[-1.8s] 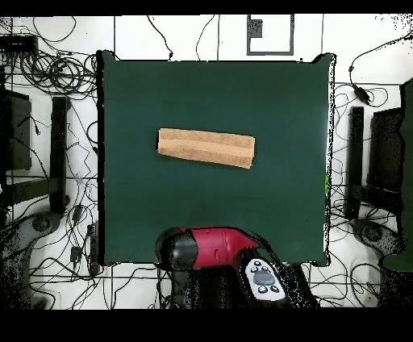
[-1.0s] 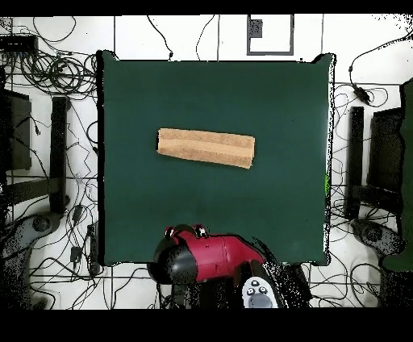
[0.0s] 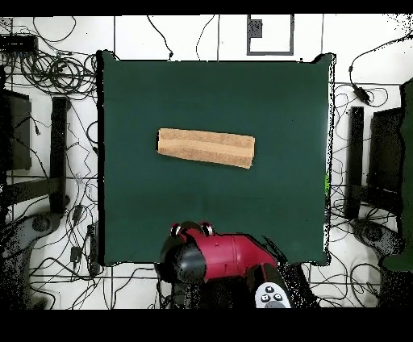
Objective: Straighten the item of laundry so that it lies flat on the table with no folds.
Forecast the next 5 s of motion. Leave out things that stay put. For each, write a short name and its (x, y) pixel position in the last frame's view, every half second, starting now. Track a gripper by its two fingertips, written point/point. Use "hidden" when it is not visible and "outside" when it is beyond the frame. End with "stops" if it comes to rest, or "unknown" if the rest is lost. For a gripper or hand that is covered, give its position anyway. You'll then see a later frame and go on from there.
gripper: (191, 222)/(204, 222) (192, 228)/(205, 228) (185, 228)/(197, 227) (187, 208)/(200, 207) (190, 187)/(202, 187) (183, 175)/(195, 175) (180, 174)/(191, 173) (178, 173)/(190, 173) (164, 160)/(176, 160) (155, 147)/(168, 148) (149, 143)/(161, 144)

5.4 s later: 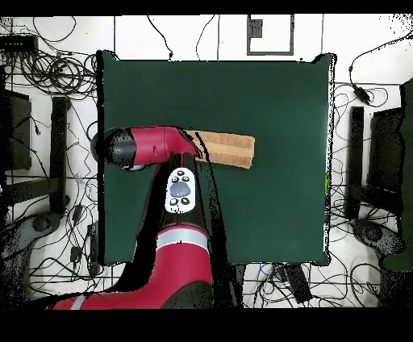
tan striped towel: (206, 148) (206, 148) (206, 148) (207, 148) (215, 147) (240, 146) (254, 145) stops
gripper: (144, 144)/(157, 145) (145, 148)/(157, 148) (141, 145)/(152, 145) (141, 145)/(153, 145) (152, 148)/(164, 149) (186, 157)/(199, 159) (205, 160)/(218, 162) (204, 160)/(217, 162) (199, 165)/(212, 166) (204, 165)/(217, 167) (217, 166)/(230, 168)

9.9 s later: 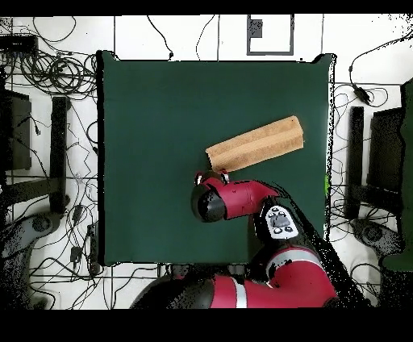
gripper: (210, 170)/(221, 170) (208, 171)/(220, 168) (205, 173)/(216, 170) (188, 181)/(199, 177) (193, 181)/(204, 178) (213, 181)/(225, 181) (206, 187)/(218, 186) (205, 192)/(217, 192) (212, 199)/(224, 201) (213, 185)/(225, 186) (208, 176)/(220, 178)

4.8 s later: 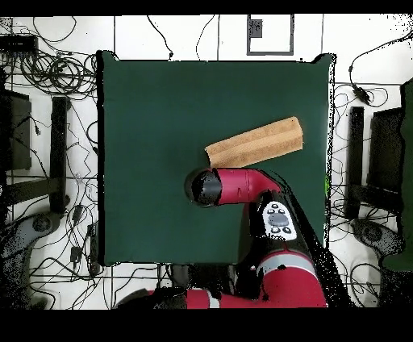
gripper: (210, 179)/(222, 180) (209, 175)/(220, 177) (209, 175)/(220, 177) (209, 175)/(220, 177) (209, 175)/(220, 177) (209, 175)/(220, 177) (209, 175)/(220, 177) (209, 171)/(220, 174) (209, 155)/(221, 158) (212, 146)/(225, 149) (211, 143)/(223, 146)

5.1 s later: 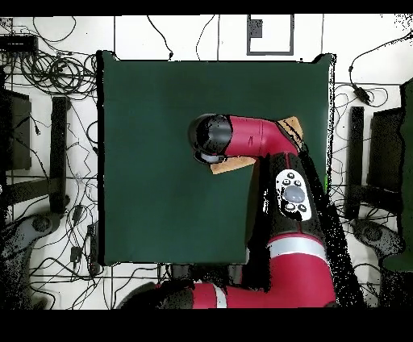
gripper: (211, 143)/(223, 146) (207, 147)/(219, 149) (206, 148)/(218, 151) (207, 148)/(219, 151) (207, 148)/(219, 151) (206, 148)/(218, 150) (207, 149)/(219, 151) (208, 149)/(218, 151) (213, 150)/(213, 150) stops

